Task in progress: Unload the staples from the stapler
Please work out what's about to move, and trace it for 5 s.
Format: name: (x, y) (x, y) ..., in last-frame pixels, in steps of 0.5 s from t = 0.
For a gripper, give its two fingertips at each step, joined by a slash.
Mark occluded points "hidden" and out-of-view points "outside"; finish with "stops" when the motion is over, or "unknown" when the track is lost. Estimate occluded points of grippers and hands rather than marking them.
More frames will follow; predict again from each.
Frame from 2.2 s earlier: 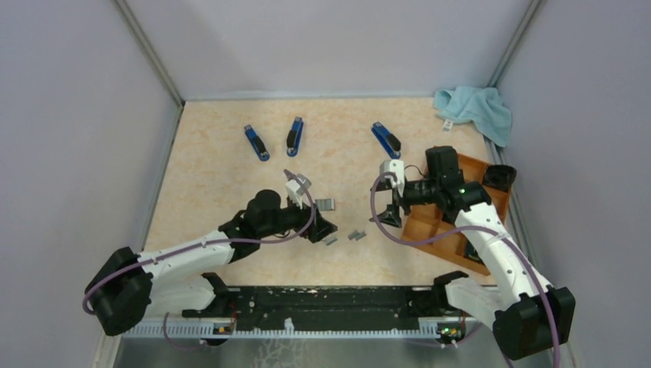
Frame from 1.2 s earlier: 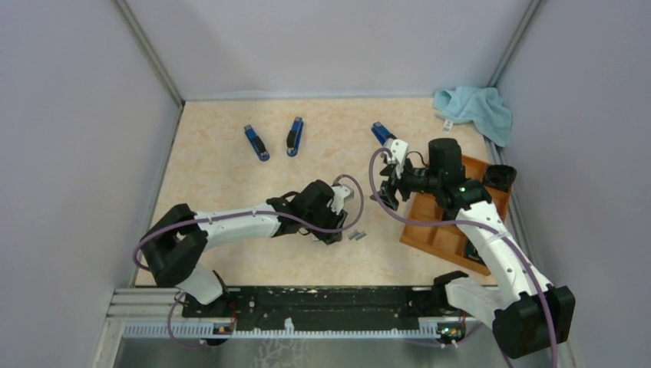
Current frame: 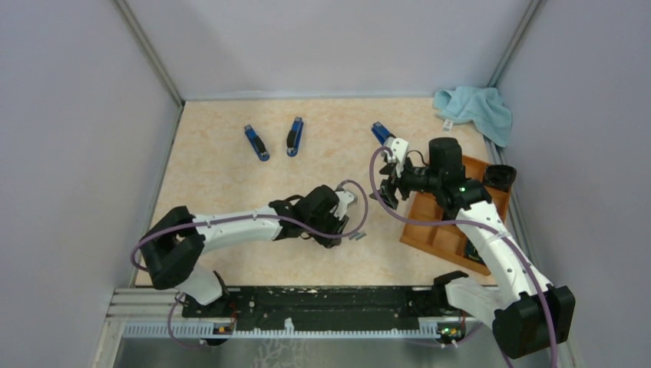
robot's left gripper: (334, 238)/(340, 243) (330, 236)/(337, 243) (328, 238)/(334, 244) (327, 241)/(332, 245) (326, 242)/(330, 246) (328, 243)/(330, 245) (332, 243)/(334, 244) (335, 222)/(336, 223) (341, 217)/(342, 219) stops
robot's right gripper: (370, 194)/(379, 172) (370, 194)/(379, 172) (369, 195)/(378, 172) (369, 195)/(378, 173) (369, 195)/(377, 173) (369, 195)/(377, 173) (363, 196)/(370, 175) (352, 209)/(351, 193) (346, 211)/(343, 197) (343, 209)/(341, 203) (342, 210)/(341, 205)

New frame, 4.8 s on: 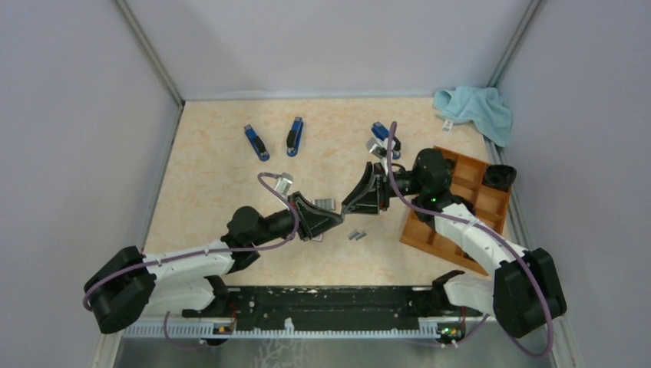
grey staple strip: (343, 212) (344, 212) (344, 212) (345, 212) (346, 212) (346, 212) (347, 211) (349, 209) (351, 207) (352, 206) (355, 204)
robot's left gripper: (341, 217)/(342, 218) (341, 217)/(341, 219) (329, 211)/(333, 218) (299, 191)/(303, 191) (309, 188)/(311, 189) (313, 197)/(315, 197) (316, 204)/(318, 204) (321, 205)/(322, 205) (324, 203)/(326, 203) (315, 192)/(319, 193) (294, 202)/(300, 204)
robot's right gripper: (342, 209)/(341, 204) (341, 210)/(340, 207) (340, 212)/(340, 210) (344, 206)/(345, 203) (346, 205)/(346, 203) (346, 205)/(346, 203) (346, 205)/(346, 203) (348, 202)/(349, 200) (349, 201)/(350, 199) stops

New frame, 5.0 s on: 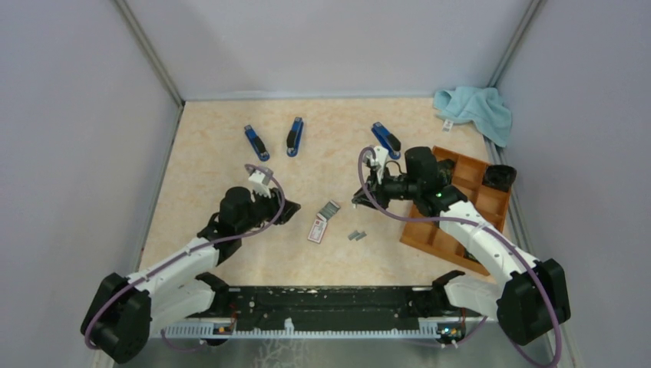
grey staple strip: (355, 203) (342, 203) hidden hidden hidden hidden hidden hidden hidden hidden hidden
robot's left gripper: (293, 203)/(300, 205) (286, 199)/(292, 200) (284, 203)/(290, 204) (284, 203)/(295, 205) (283, 195)/(296, 198) stops
robot's right gripper: (352, 198)/(353, 196) (337, 202)/(338, 200) (332, 203)/(333, 200) (324, 204)/(325, 202) (327, 207)/(328, 205) (328, 208)/(329, 206) (327, 206)/(329, 204) stops

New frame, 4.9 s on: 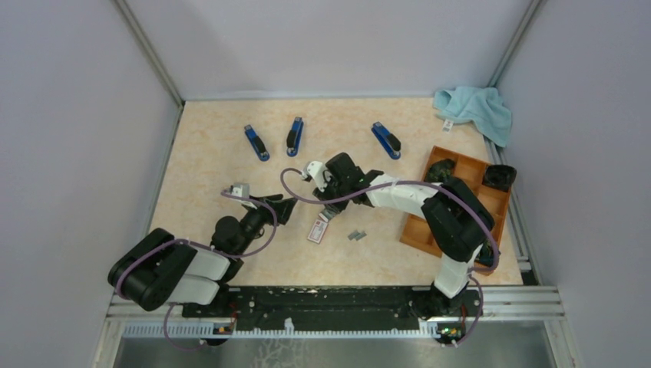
robot's right gripper: (326, 208)/(329, 203) (324, 209)/(333, 193) (325, 213)/(333, 199) (326, 212)/(334, 200) (327, 211)/(335, 200) (328, 209)/(335, 200) (329, 206)/(335, 197) stops

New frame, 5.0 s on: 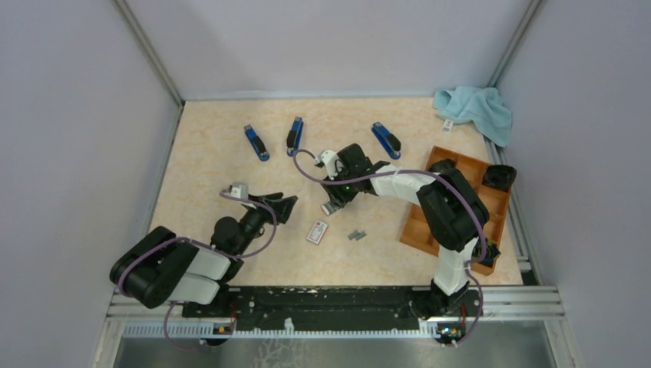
robot's left gripper: (283, 193)/(296, 196) (284, 196)/(297, 199) (303, 200)/(313, 200) (284, 195)/(295, 196) (277, 200)/(290, 200) stops
robot's right gripper: (332, 203)/(339, 195) (332, 202)/(339, 192) (332, 193)/(341, 179) (333, 192)/(342, 181) (332, 199)/(340, 187) (333, 203)/(342, 191) (333, 205)/(342, 193) stops

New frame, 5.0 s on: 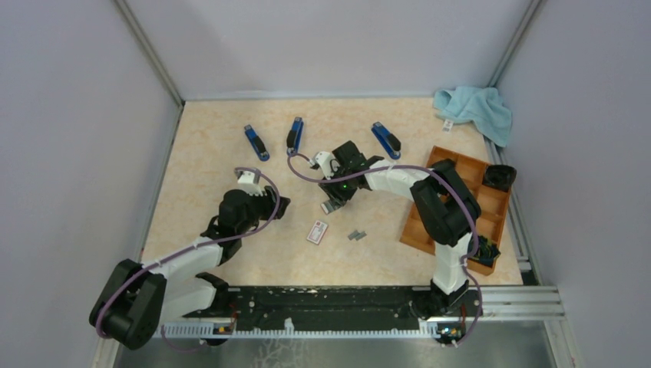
robot's left gripper: (277, 198)/(289, 199) (277, 198)/(289, 199) (276, 199)/(289, 200) (276, 199)/(289, 200) (276, 199)/(289, 200) (268, 191)/(287, 197) (296, 204)/(306, 219) (339, 227)/(349, 251) (341, 235)/(347, 249) (350, 229)/(355, 239) (350, 228)/(356, 238)
robot's right gripper: (333, 203)/(338, 195) (333, 203)/(339, 194) (333, 201)/(338, 194) (333, 200)/(337, 194) (332, 197)/(338, 190) (335, 180)/(341, 170) (350, 196)/(353, 179) (362, 184)/(368, 169) stops

